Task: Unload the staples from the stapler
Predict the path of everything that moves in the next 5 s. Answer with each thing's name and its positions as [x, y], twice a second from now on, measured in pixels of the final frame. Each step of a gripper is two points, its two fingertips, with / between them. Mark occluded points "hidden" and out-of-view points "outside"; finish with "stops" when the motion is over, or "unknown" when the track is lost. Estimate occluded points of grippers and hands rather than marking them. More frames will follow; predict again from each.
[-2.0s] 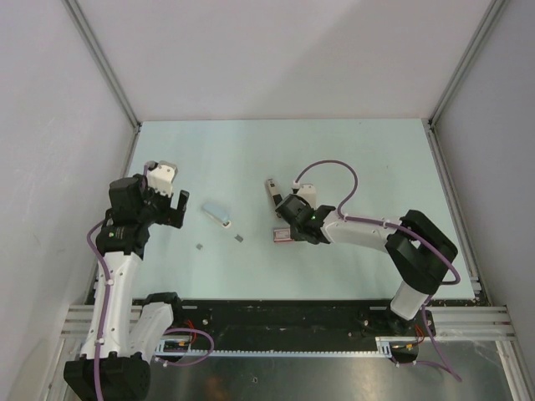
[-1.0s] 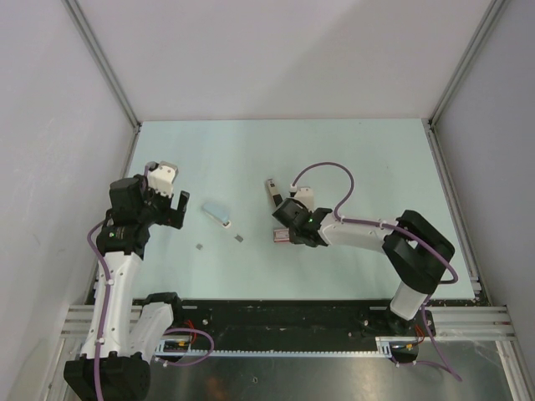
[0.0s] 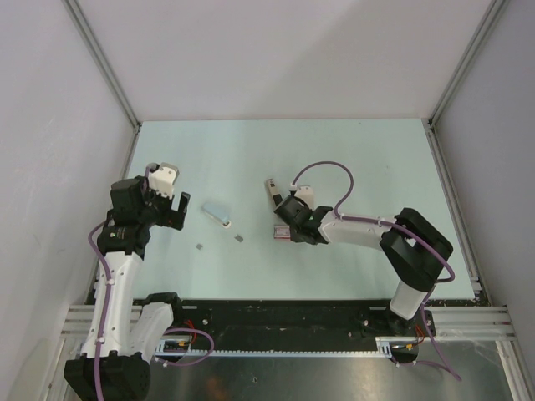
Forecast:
robot's left gripper: [156, 199]/[185, 210] [157, 199]/[186, 210] [158, 200]/[186, 211] [160, 200]/[188, 211] [160, 200]/[188, 211] [160, 201]/[188, 211] [161, 202]/[189, 213] [160, 202]/[188, 212] [160, 202]/[188, 212] [161, 202]/[189, 213] [167, 204]/[194, 217]
robot's right gripper: [299, 234]/[301, 234] [295, 235]/[304, 234] [296, 232]/[296, 232] [301, 247]/[301, 247] [300, 242]/[300, 242] [297, 240]/[297, 240] [298, 238]/[298, 238] [296, 240]/[296, 240] [294, 232]/[294, 232] [292, 227]/[292, 227] [288, 226]/[291, 225]

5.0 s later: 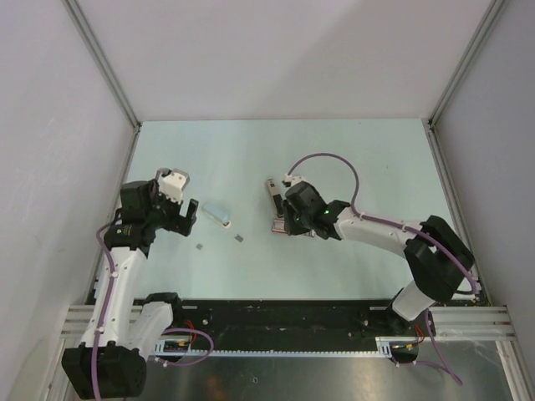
small grey staple strip: [239, 238] [239, 238] hidden hidden hidden hidden hidden hidden [273, 172] [275, 176] [275, 180]
robot's left gripper: [169, 205]/[195, 218] [208, 215]/[223, 238] [236, 229]/[238, 255] [241, 223]/[238, 247] [246, 225]/[242, 241] [245, 231]/[243, 238] [244, 236]/[244, 236] [255, 217]/[255, 217] [269, 163]/[269, 163] [275, 173]/[275, 173] [274, 176]/[274, 176]
robot's right gripper: [285, 228]/[289, 227] [263, 228]/[272, 224] [298, 225]/[307, 224] [303, 216]/[310, 216] [306, 215]/[310, 215] [306, 215]/[309, 215] [307, 215]/[308, 215] [305, 214]/[307, 213] [286, 198]/[296, 195] [282, 188]/[289, 182] [277, 187]/[283, 182]

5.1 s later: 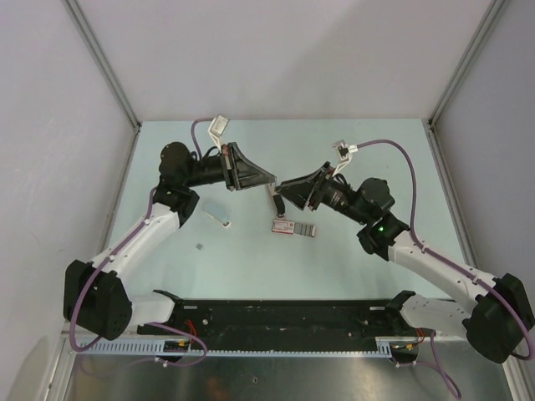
small grey staple strip: [275, 181] [275, 183] [275, 186] [278, 197] hidden hidden hidden hidden hidden hidden hidden
robot's left gripper: [274, 177]/[274, 177] [275, 178]/[275, 178] [274, 179]/[274, 179] [262, 167]/[265, 169] [230, 171]/[239, 174] [223, 183]/[233, 188] stops
robot's right gripper: [276, 187]/[281, 183] [272, 186]/[275, 184] [273, 186]/[274, 185] [276, 192]/[278, 191] [294, 230]/[297, 230] [299, 227]/[302, 227] [301, 227]/[304, 227] [304, 227]/[307, 228] stops

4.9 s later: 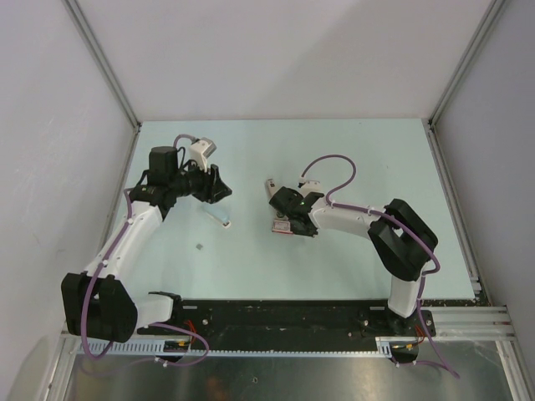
staple box inner tray with staples: [304, 230] hidden [304, 230] [304, 230] [304, 230] [304, 230] [300, 230] [292, 229] [284, 229] hidden hidden
robot's left gripper: [222, 186]/[232, 191] [222, 186]/[232, 192] [232, 191]/[241, 198] [252, 214]/[257, 222] [255, 219]/[259, 227] [260, 220]/[264, 228] [264, 220]/[268, 228] stops
robot's right gripper: [304, 230]/[307, 230] [299, 230]/[309, 231] [308, 217]/[311, 217] [324, 230]/[327, 232] [316, 226]/[319, 229] [315, 226]/[317, 228] [311, 226]/[312, 227] [302, 225]/[303, 226] [291, 225]/[293, 226] [286, 224]/[289, 227] [285, 223]/[293, 229]

